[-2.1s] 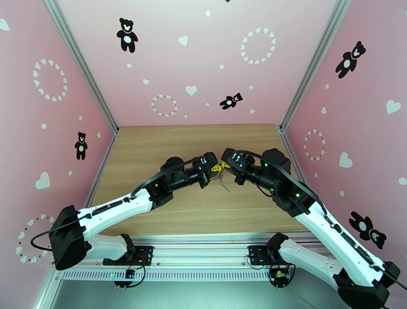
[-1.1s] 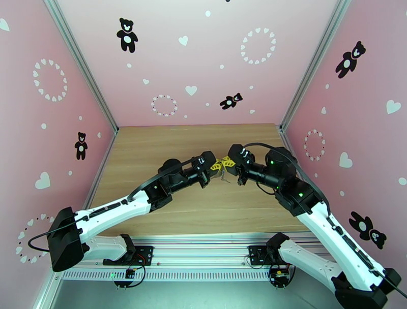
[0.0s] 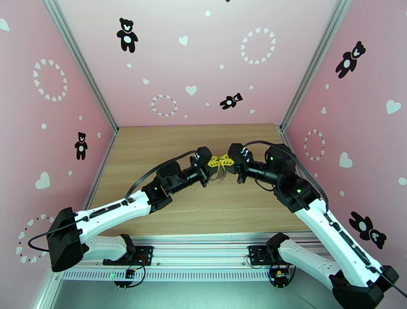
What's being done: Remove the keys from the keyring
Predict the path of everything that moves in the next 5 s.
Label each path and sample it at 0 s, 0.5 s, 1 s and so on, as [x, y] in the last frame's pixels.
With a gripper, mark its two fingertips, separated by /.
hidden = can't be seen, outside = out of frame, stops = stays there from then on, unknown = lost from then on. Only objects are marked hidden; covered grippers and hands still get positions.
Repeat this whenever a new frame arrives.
small silver key: [221, 179] [224, 177] [226, 178] [221, 186] [223, 192] [213, 189] [216, 188] [224, 189] [217, 187] [225, 184] [224, 186]

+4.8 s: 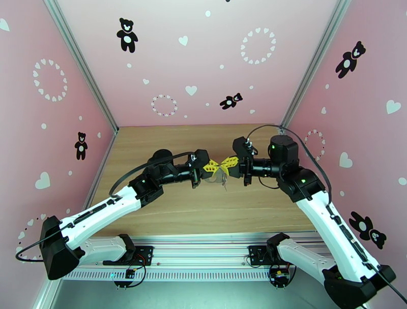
metal keyring plate with small rings: [214, 175] [214, 175] [218, 178] [222, 181] [219, 183] [219, 177] [220, 178] [220, 182] [217, 179] [212, 171] [200, 162]
small silver key: hidden [222, 167] [222, 168] [221, 168] [221, 168] [221, 168] [221, 168] [222, 168] [224, 168] [225, 172] [224, 179]
small silver key: [225, 186] [223, 187] [221, 190] [219, 192] [218, 200] [217, 187] [217, 187] [219, 196] [215, 190] [211, 182] [198, 170]
left gripper: [219, 165]/[219, 167] [218, 163]/[218, 165] [217, 159]/[218, 164] [216, 155]/[218, 164] [219, 160]/[220, 168] [221, 161]/[223, 171] [222, 163]/[223, 168] [221, 164]/[222, 166] [219, 163]/[219, 164] [213, 155]/[213, 157] [200, 150]/[200, 152]
right gripper: [220, 165]/[220, 167] [223, 163]/[223, 165] [222, 163]/[222, 165] [222, 163]/[222, 165] [221, 163]/[221, 165] [221, 163]/[221, 165] [221, 163]/[221, 165] [222, 163]/[222, 165] [224, 163]/[224, 165] [224, 167]/[224, 168] [225, 175]/[225, 177]

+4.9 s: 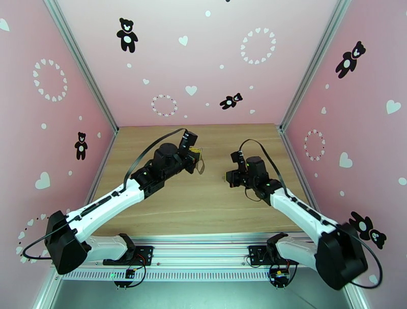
metal keyring plate with small rings: [200, 162] [202, 160] [200, 163] [199, 162] [206, 162] [208, 154] [209, 154] [211, 154] [211, 154] [211, 154] [202, 148]
small silver key: [197, 169] [199, 174] [194, 173] [193, 171] [197, 173] [207, 168] [209, 171] [209, 170] [209, 170] [208, 171] [213, 167]
left gripper: [200, 150]/[200, 152] [198, 150]/[198, 152] [199, 149]/[199, 151] [199, 148]/[199, 150] [203, 147]/[203, 149] [205, 139]/[205, 141] [210, 135]/[210, 137] [212, 134]/[212, 136] [212, 134]/[212, 136] [212, 134]/[212, 135] [197, 130]/[197, 132]
right gripper: [226, 174]/[226, 176] [222, 179]/[222, 181] [220, 178]/[220, 181] [222, 169]/[220, 176] [222, 168]/[218, 177] [219, 171]/[214, 180] [215, 169]/[211, 179] [213, 165]/[211, 173] [210, 166]/[208, 171] [207, 168]/[206, 171] [211, 165]/[211, 167]

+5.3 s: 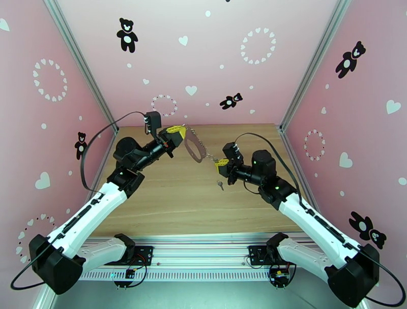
metal keyring plate with small rings: [195, 144] [200, 155] [210, 168] [218, 177] [212, 180] [213, 180] [210, 174] [208, 171] [208, 170] stops
left gripper: [185, 127]/[186, 129] [176, 140]/[179, 142] [177, 151]/[183, 155] [193, 159]/[200, 167] [205, 166]/[210, 178] [208, 163]/[211, 171] [213, 163]/[214, 168] [211, 163]/[214, 169] [207, 161]/[214, 170] [204, 160]/[213, 172] [201, 161]/[209, 168]

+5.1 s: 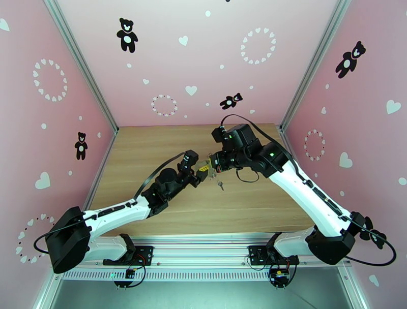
left gripper: [200, 161]/[209, 167] [202, 156]/[208, 162] [202, 153]/[208, 158] [202, 149]/[208, 153] [205, 150]/[208, 153] [207, 151]/[208, 153] [204, 154]/[205, 156] [206, 155]/[206, 157] [208, 156]/[208, 158] stops
right gripper: [211, 157]/[211, 159] [208, 155]/[208, 157] [208, 154]/[208, 155] [208, 152]/[208, 154] [208, 152]/[208, 154] [210, 151]/[210, 157] [216, 151]/[216, 158] [216, 153]/[214, 161] [216, 155]/[211, 165] [216, 156]/[210, 168] [217, 153]/[209, 168]

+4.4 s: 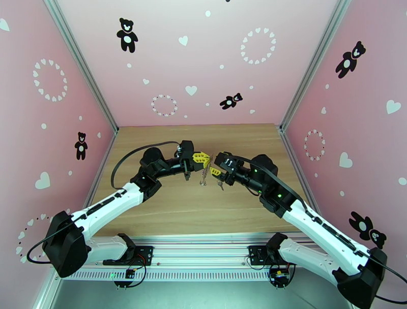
metal keyring plate with small rings: [207, 169] [208, 170] [209, 170] [211, 171] [211, 170] [210, 171] [210, 170] [211, 170] [212, 172] [214, 174] [214, 175]
small silver key: [211, 158] [212, 157] [212, 157] [212, 158] [213, 159] [213, 159] [214, 158] [214, 158] [215, 159] [216, 162] [217, 164]
left gripper: [209, 156]/[209, 158] [209, 156]/[209, 158] [210, 155]/[210, 157] [211, 156]/[211, 158] [211, 156]/[211, 158] [211, 156]/[211, 158] [212, 156]/[212, 158] [212, 155]/[212, 158] [211, 156]/[214, 163] [212, 160]/[218, 172] [214, 163]/[218, 172]
right gripper: [216, 156]/[210, 168] [217, 154]/[209, 168] [218, 151]/[210, 167] [218, 149]/[211, 164] [218, 149]/[212, 162] [217, 150]/[212, 162] [215, 153]/[213, 160] [215, 156]/[214, 159] [215, 158]/[215, 160] [216, 161]/[217, 163] [217, 163]/[218, 165]

